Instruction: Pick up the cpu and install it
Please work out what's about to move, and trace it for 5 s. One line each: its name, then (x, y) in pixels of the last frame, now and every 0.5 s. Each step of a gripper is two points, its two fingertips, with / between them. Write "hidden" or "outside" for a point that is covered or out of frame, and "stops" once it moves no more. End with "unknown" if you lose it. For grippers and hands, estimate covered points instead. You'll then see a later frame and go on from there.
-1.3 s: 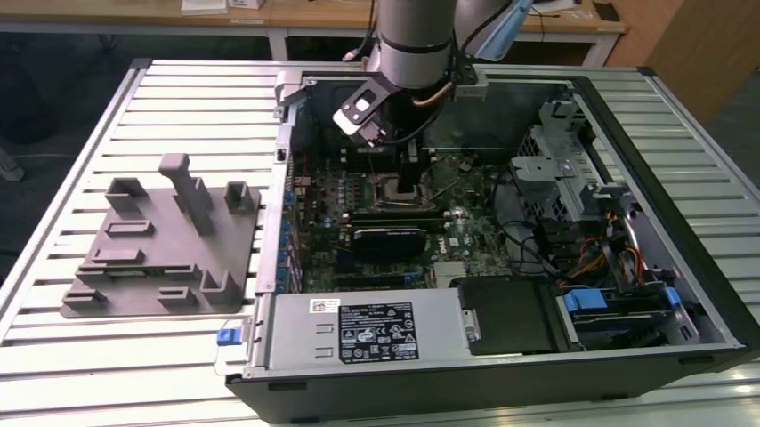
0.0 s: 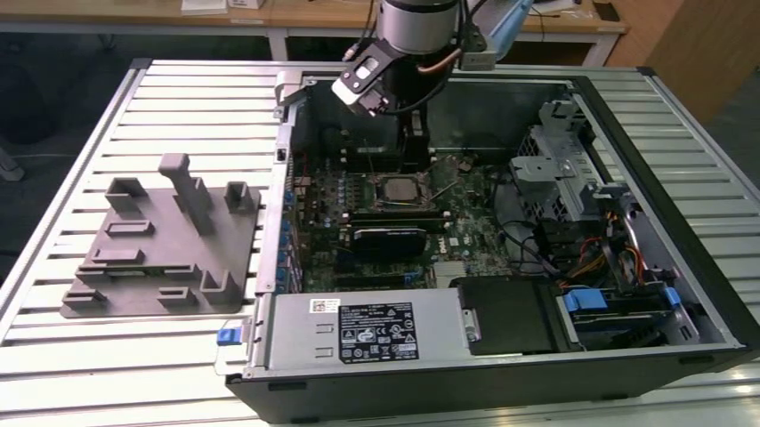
gripper: (407, 178)/(404, 153) (408, 170)/(405, 145) (410, 161)/(406, 137) (411, 153)/(407, 128) (413, 143)/(409, 118) (413, 144)/(409, 119) (413, 144)/(409, 119) (413, 145)/(409, 120) (412, 147)/(408, 122) (412, 149)/(408, 124) (411, 153)/(407, 128)

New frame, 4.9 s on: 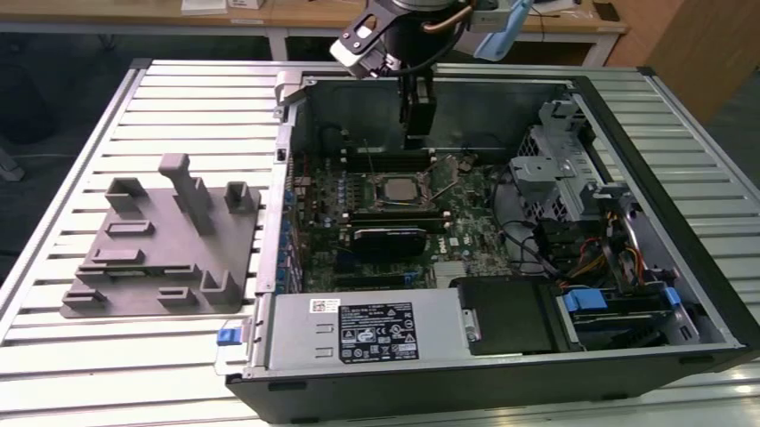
gripper: (412, 152)/(408, 127) (411, 157)/(407, 133) (409, 162)/(406, 137) (409, 166)/(405, 141) (408, 170)/(404, 145) (407, 173)/(404, 149) (407, 176)/(403, 152) (407, 177)/(403, 152) (407, 176)/(403, 153) (406, 173)/(404, 158) (405, 169)/(404, 163)

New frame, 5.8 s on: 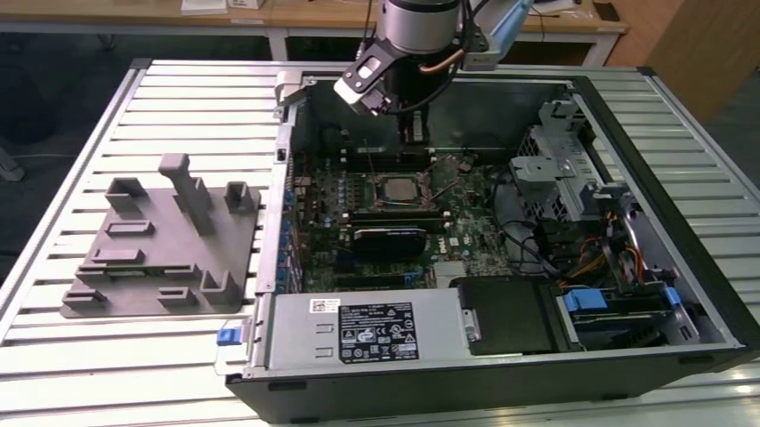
gripper: (406, 166)/(406, 166) (409, 166)/(409, 166) (410, 166)/(410, 166) (410, 166)/(410, 166) (413, 166)/(413, 166) (422, 166)/(422, 166) (432, 166)/(432, 165) (440, 166)/(440, 165) (449, 165)/(449, 165) (459, 165)/(459, 165) (466, 166)/(466, 165)

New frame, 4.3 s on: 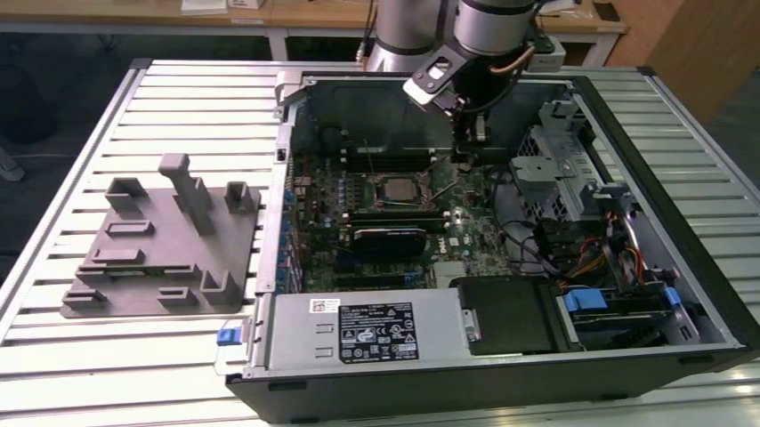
metal CPU socket retention plate: (442, 178) (442, 178) (442, 178) (442, 178) (442, 178) (441, 178) (441, 177) (436, 175) (431, 174) (425, 173) (418, 174)
gripper: (455, 165)/(455, 165) (465, 165)/(465, 165) (467, 168)/(467, 168) (469, 172)/(469, 172) (468, 175)/(468, 175) (467, 175)/(467, 175) (463, 175)/(463, 175) (455, 175)/(455, 175) (446, 175)/(446, 175) (436, 176)/(436, 175) (426, 176)/(426, 175)

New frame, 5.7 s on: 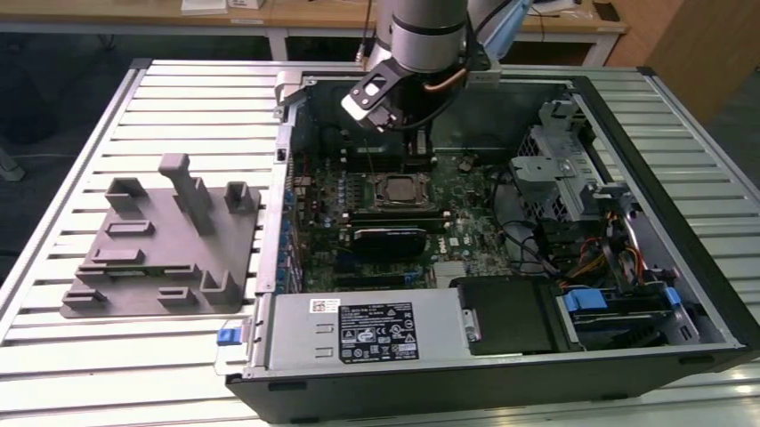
gripper: (410, 176)/(410, 176) (397, 176)/(397, 176) stops

